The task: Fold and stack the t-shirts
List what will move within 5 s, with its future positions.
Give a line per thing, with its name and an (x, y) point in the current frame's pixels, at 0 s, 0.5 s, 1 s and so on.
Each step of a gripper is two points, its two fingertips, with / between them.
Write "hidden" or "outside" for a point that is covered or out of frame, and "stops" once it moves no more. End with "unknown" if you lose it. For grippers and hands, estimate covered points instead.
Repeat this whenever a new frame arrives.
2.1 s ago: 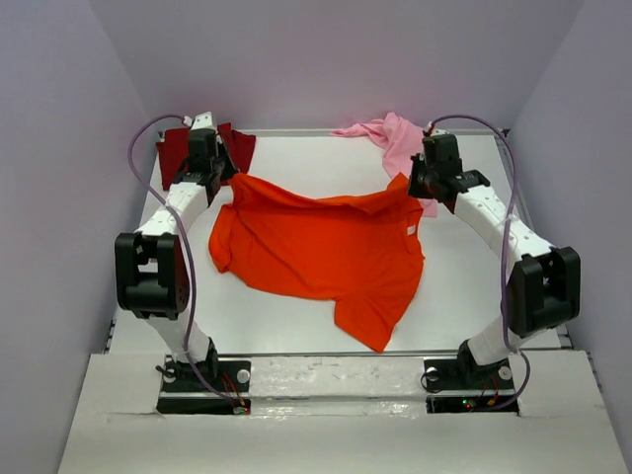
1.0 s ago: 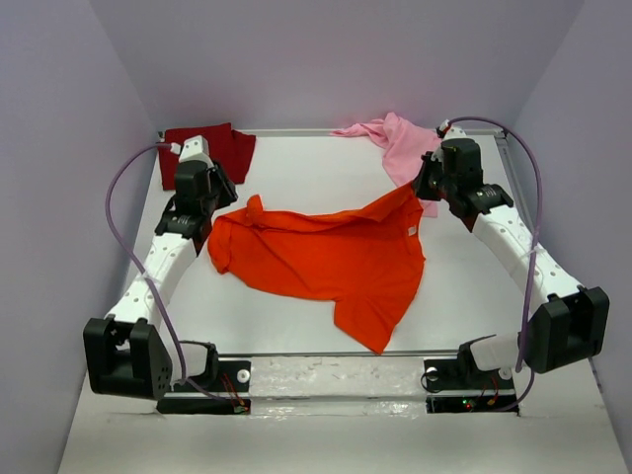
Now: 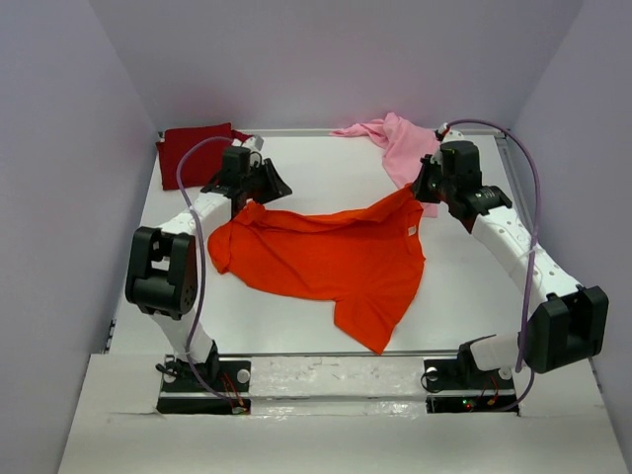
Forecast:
orange t-shirt: (331, 259) (331, 259) (331, 259) (331, 259) (331, 259) (331, 259) (331, 259) (329, 257) (326, 254) (321, 247) (330, 231)
robot's left gripper: (287, 193)/(292, 191) (281, 215)/(296, 213) (262, 219)/(280, 218) (244, 215)/(263, 214) (224, 219)/(243, 217) (218, 220)/(237, 217) (211, 220)/(228, 215) (218, 211)/(224, 208) (225, 208)/(225, 208) (216, 158)/(216, 158) (161, 166)/(161, 166)
robot's right gripper: (413, 186)/(413, 186) (413, 186)/(413, 186) (413, 187)/(413, 187) (413, 186)/(413, 186) (414, 186)/(414, 186) (414, 186)/(414, 186) (413, 188)/(413, 188) (413, 188)/(413, 188) (413, 188)/(413, 188) (417, 179)/(417, 179) (475, 137)/(475, 137)

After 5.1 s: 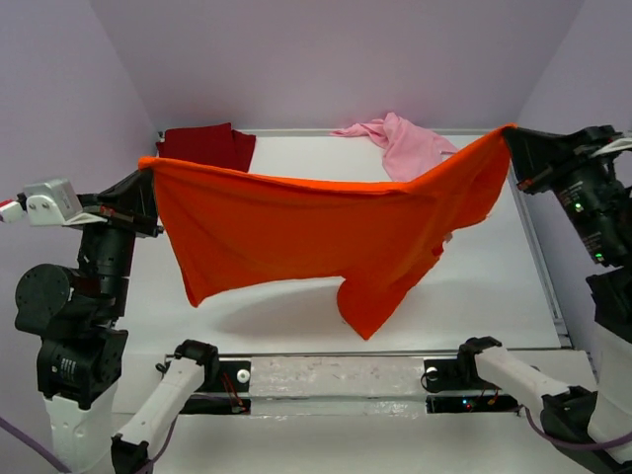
orange t-shirt: (333, 227) (341, 212) (323, 226) (306, 237) (306, 245) (305, 248) (305, 248) (305, 253) stops
robot's left gripper: (152, 162)/(152, 162) (194, 85)/(194, 85) (215, 166)/(215, 166) (210, 165)/(210, 165) (209, 175)/(209, 175) (208, 184)/(208, 184) (207, 183)/(207, 183) (206, 188)/(206, 188) (206, 196)/(206, 196) (204, 200)/(204, 200) (205, 211)/(205, 211)
robot's right gripper: (505, 122)/(505, 122) (434, 46)/(434, 46) (394, 160)/(394, 160) (392, 166)/(392, 166) (388, 194)/(388, 194) (397, 192)/(397, 192) (401, 188)/(401, 188) (407, 228)/(407, 228) (404, 259)/(406, 259) (396, 223)/(407, 226) (386, 213)/(395, 216)

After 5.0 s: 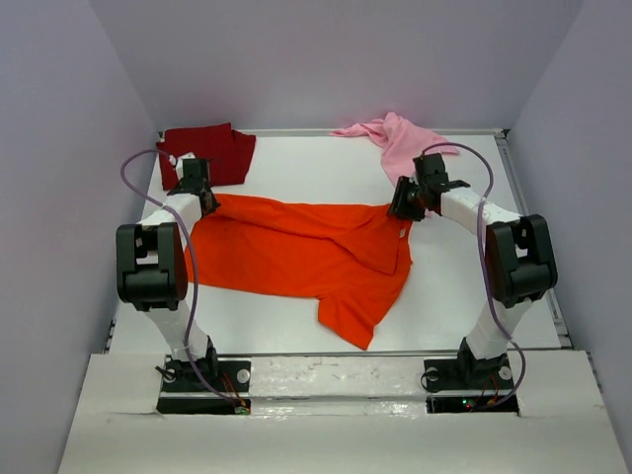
robot's left gripper: (205, 210)/(205, 210) (191, 208)/(191, 208) (175, 208)/(188, 200) (202, 210)/(212, 204) (203, 218)/(207, 216) (203, 222)/(203, 222) (199, 217)/(199, 217) (204, 216)/(210, 212) (207, 215)/(211, 213) (204, 225)/(207, 224) (207, 226)/(212, 224)
robot's right gripper: (386, 214)/(395, 216) (381, 215)/(389, 218) (379, 213)/(387, 216) stops

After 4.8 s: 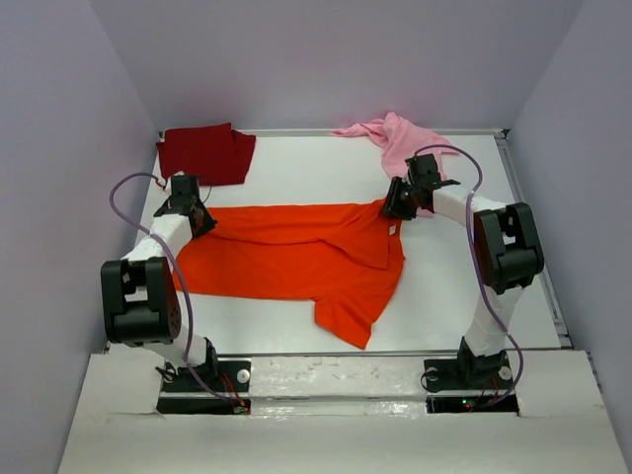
orange t-shirt: (298, 259) (298, 259) (302, 256) (321, 240) (336, 228) stops
robot's left gripper: (204, 230)/(207, 228) (213, 200)/(221, 195) (217, 181)/(229, 177) (219, 181)/(231, 176) (218, 181)/(230, 176) (221, 190)/(233, 184) (238, 212)/(247, 205) (225, 196)/(236, 189) (229, 207)/(240, 201) (240, 209)/(241, 209) (238, 213)/(238, 213)
robot's right gripper: (378, 214)/(386, 216) (355, 218)/(363, 219) (342, 224)/(350, 225) (371, 201)/(378, 203) (365, 191)/(373, 193) (325, 194)/(333, 193) (342, 212)/(350, 212) (341, 208)/(350, 208) stops

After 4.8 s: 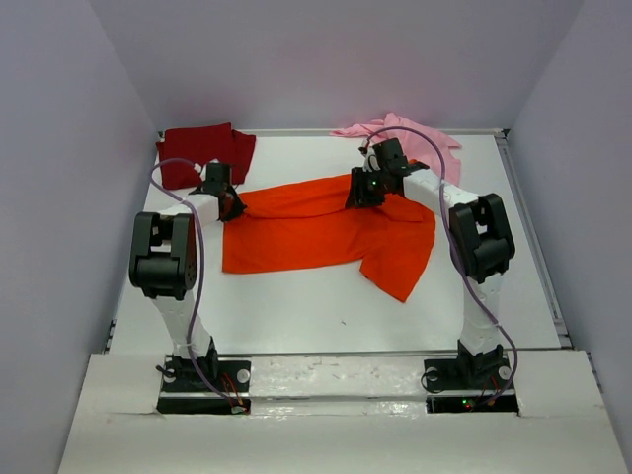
robot's left gripper: (239, 213)/(239, 213) (238, 217)/(238, 217) (242, 223)/(242, 223) (227, 219)/(227, 219) (220, 218)/(220, 218) (224, 213)/(225, 212) (229, 229)/(238, 223) (223, 206)/(235, 199) (220, 223)/(233, 216) (222, 227)/(235, 221) (232, 230)/(232, 230)

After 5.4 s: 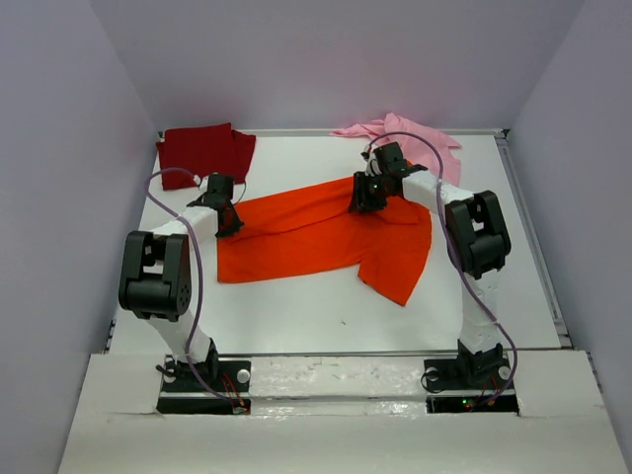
robot's left gripper: (232, 231)/(232, 231) (225, 203)/(225, 203) (240, 229)/(240, 229) (239, 234)/(239, 234) (228, 221)/(228, 221) (237, 238)/(237, 238) (225, 252)/(241, 241) (227, 254)/(241, 244) (239, 252)/(239, 252) (239, 246)/(239, 246) (234, 214)/(234, 214)
robot's right gripper: (348, 211)/(357, 211) (348, 211)/(357, 211) (349, 211)/(357, 211) (349, 211)/(357, 211) (350, 211)/(359, 211) (356, 195)/(366, 195) (357, 200)/(367, 201) (357, 202)/(367, 203) (357, 203)/(367, 203) (364, 212)/(376, 212) (398, 217)/(413, 220)

